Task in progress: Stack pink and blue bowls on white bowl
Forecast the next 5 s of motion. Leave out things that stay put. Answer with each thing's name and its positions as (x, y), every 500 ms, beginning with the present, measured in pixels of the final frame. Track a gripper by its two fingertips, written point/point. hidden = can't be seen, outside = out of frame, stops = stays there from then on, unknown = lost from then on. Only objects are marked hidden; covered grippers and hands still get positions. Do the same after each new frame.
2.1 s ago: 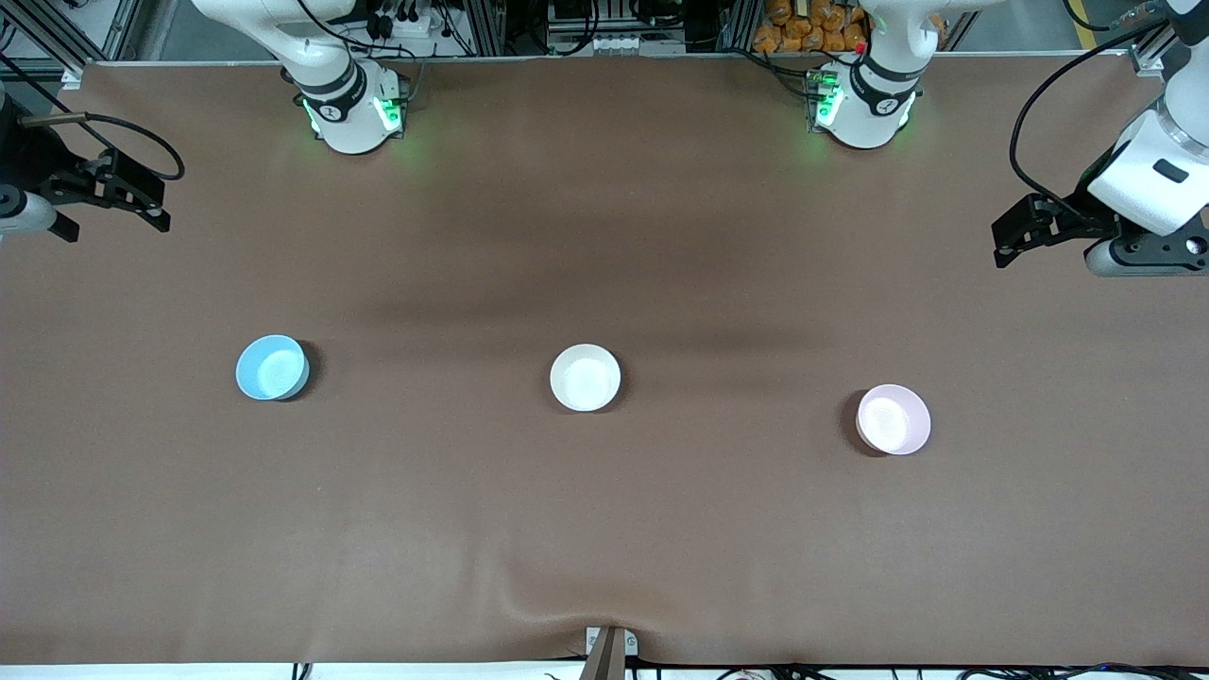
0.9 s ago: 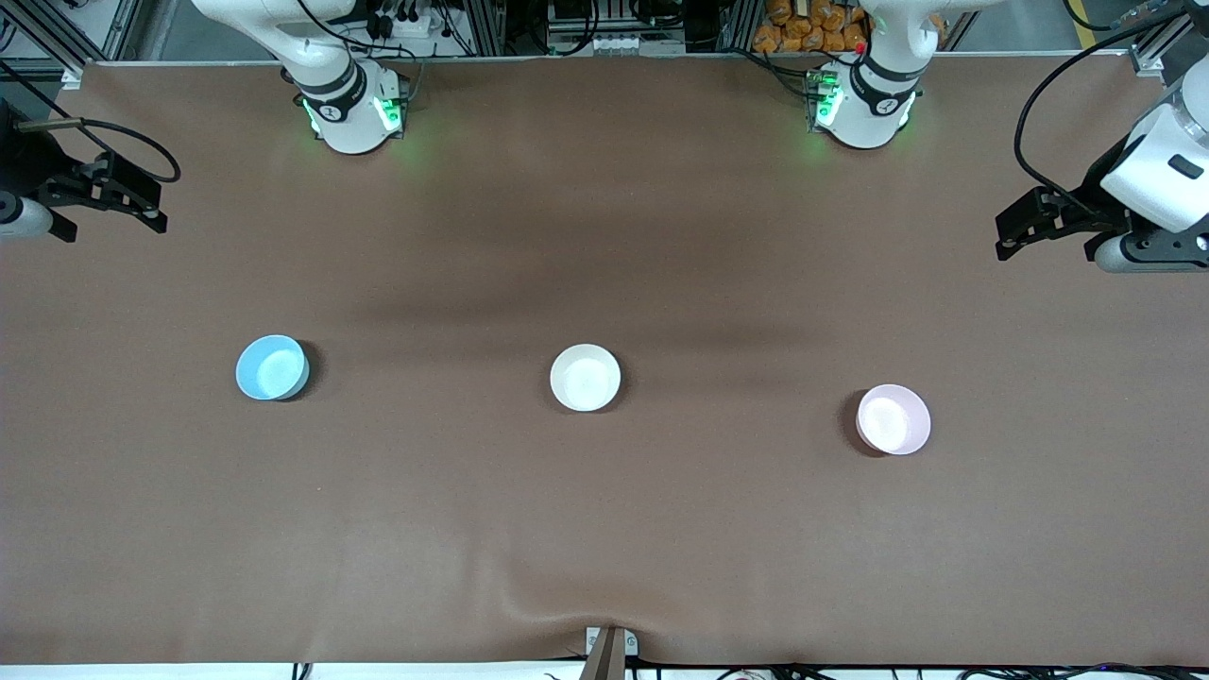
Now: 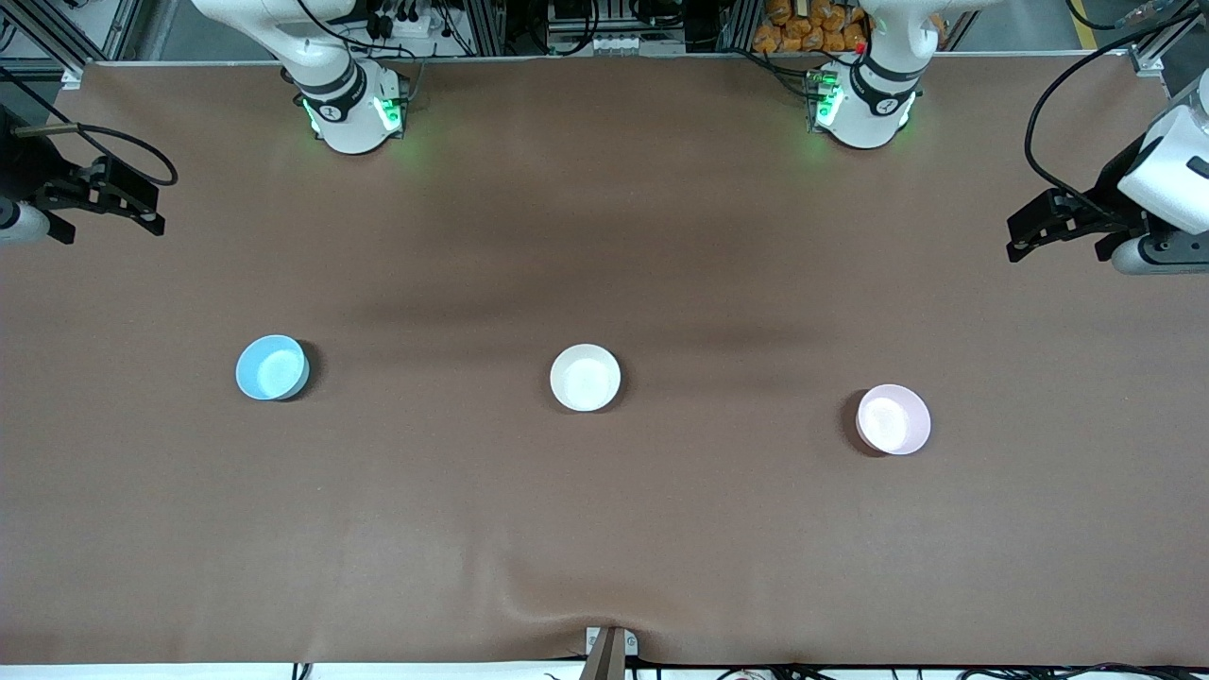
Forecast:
robot's left gripper: (1014, 256)/(1094, 254) (1014, 256)/(1095, 254) (1015, 256)/(1096, 253) (1020, 256)/(1101, 253) (1024, 257)/(1104, 253) (1024, 257)/(1104, 253) (1024, 257)/(1104, 253) (1024, 257)/(1104, 253) (1024, 256)/(1104, 253) (1022, 255)/(1102, 252) (1001, 297)/(1073, 293)

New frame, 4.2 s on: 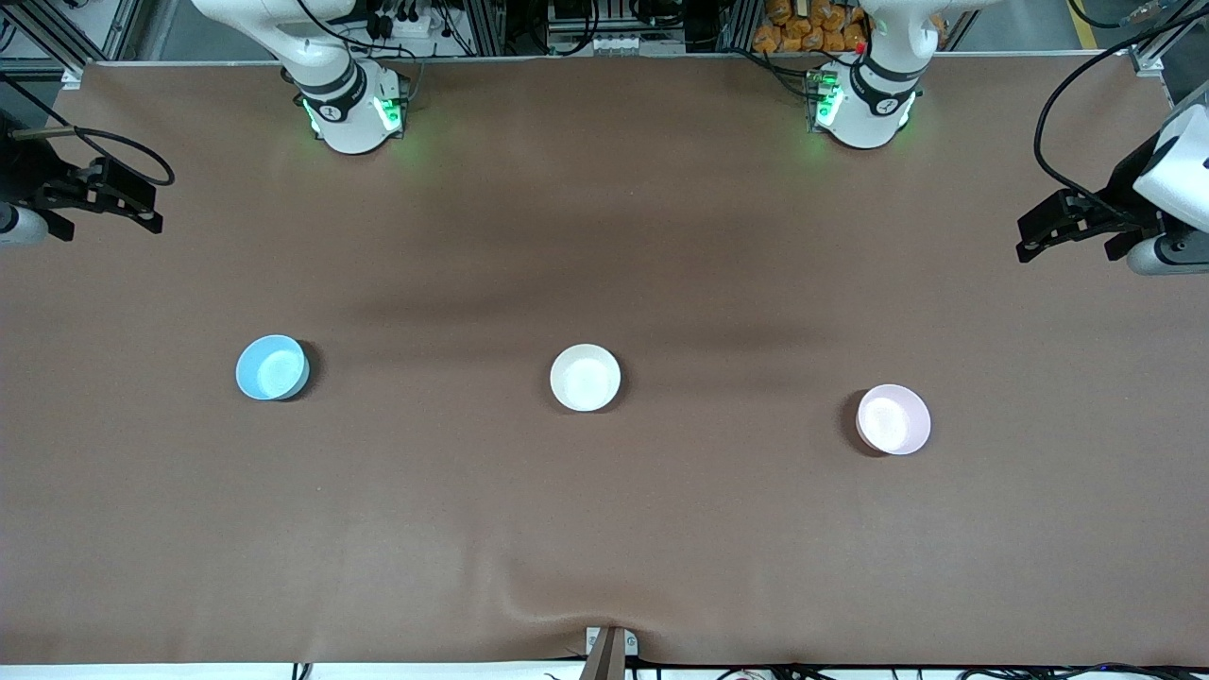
pink bowl: (894, 419) (894, 419) (894, 419) (894, 419) (894, 419) (894, 419) (867, 408) (772, 379) (659, 356) (608, 360) (588, 366)
robot's left gripper: (1024, 256)/(1104, 253) (1014, 259)/(1092, 256) (979, 335)/(1044, 331) (947, 379)/(1001, 375) (912, 411)/(957, 406) (913, 415)/(936, 412) (912, 415)/(913, 415) (818, 387)/(819, 388) (638, 335)/(640, 335) (623, 353)/(624, 353) (621, 361)/(622, 361)
robot's right gripper: (75, 233)/(157, 225) (75, 232)/(157, 225) (76, 232)/(157, 225) (73, 232)/(154, 225) (72, 232)/(153, 226) (70, 232)/(151, 226) (71, 232)/(151, 225) (71, 232)/(152, 225) (72, 232)/(152, 226) (92, 263)/(167, 258) (117, 300)/(187, 296)

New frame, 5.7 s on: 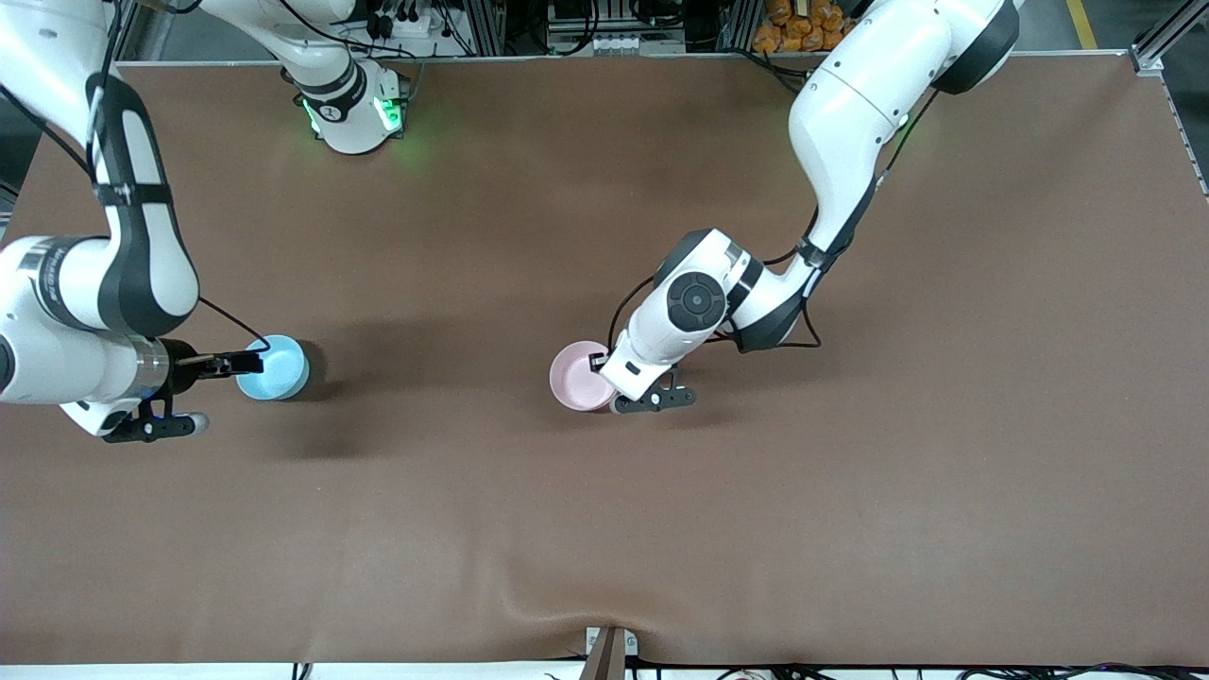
blue bowl: (272, 368) (272, 368) (272, 368) (272, 368) (273, 368) (279, 368) (300, 368) (372, 368) (492, 368) (562, 371) (581, 373)
robot's left gripper: (611, 370)/(617, 370) (607, 381)/(650, 376) (764, 361)/(827, 343) (889, 300)/(963, 287) (971, 266)/(1049, 257) (998, 256)/(1077, 243) (1004, 258)/(1082, 244) stops
robot's right gripper: (203, 371)/(257, 365) (211, 376)/(257, 371) (213, 377)/(255, 367) (231, 371)/(255, 364) (242, 370)/(250, 368) (242, 372)/(243, 372) (263, 367)/(263, 367) (344, 361)/(345, 361) (467, 354)/(468, 354) (541, 353)/(542, 353) (553, 354)/(554, 354)

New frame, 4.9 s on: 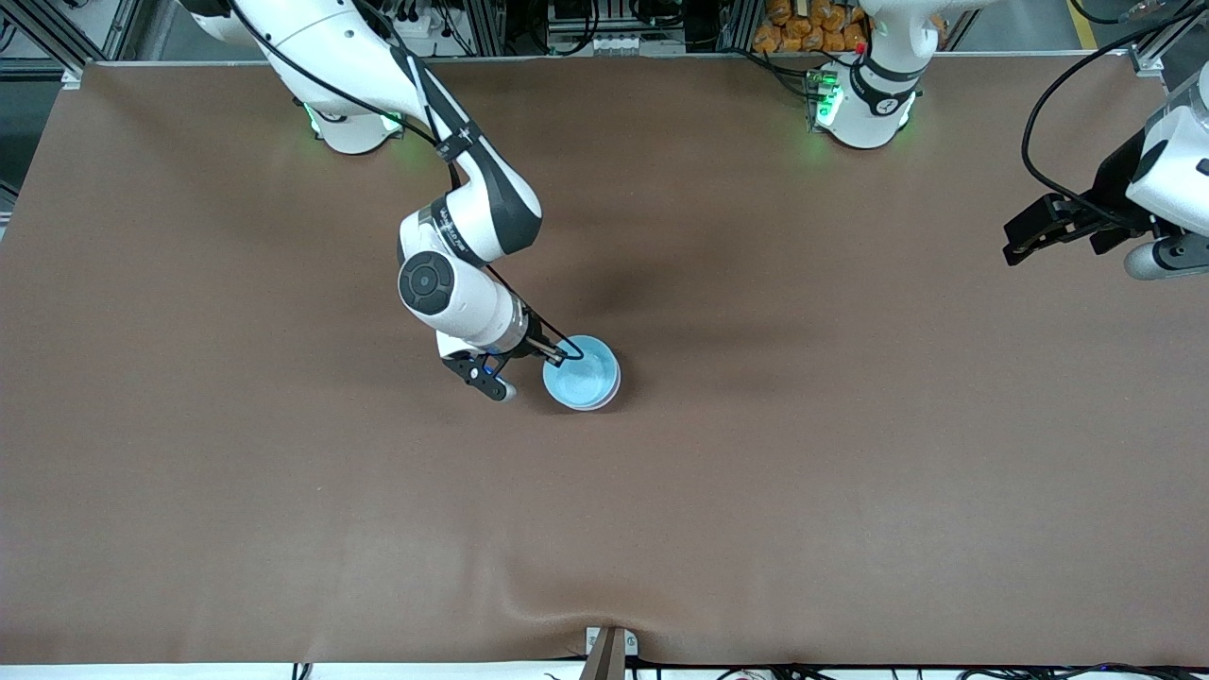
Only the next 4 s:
robot's left gripper: (1012, 259)/(1090, 247) (1015, 259)/(1093, 248) (1014, 260)/(1092, 248) (1012, 259)/(1090, 248) (1013, 254)/(1092, 242) (1009, 254)/(1088, 242) (1009, 253)/(1087, 242) (1006, 238)/(1085, 229) (1004, 214)/(1085, 207)
robot's right gripper: (553, 353)/(554, 353) (553, 356)/(558, 359) (528, 347)/(565, 371) (399, 378)/(448, 401) (261, 367)/(324, 372) (157, 272)/(231, 276) (138, 237)/(212, 240) (124, 248)/(198, 247) (117, 247)/(193, 246)

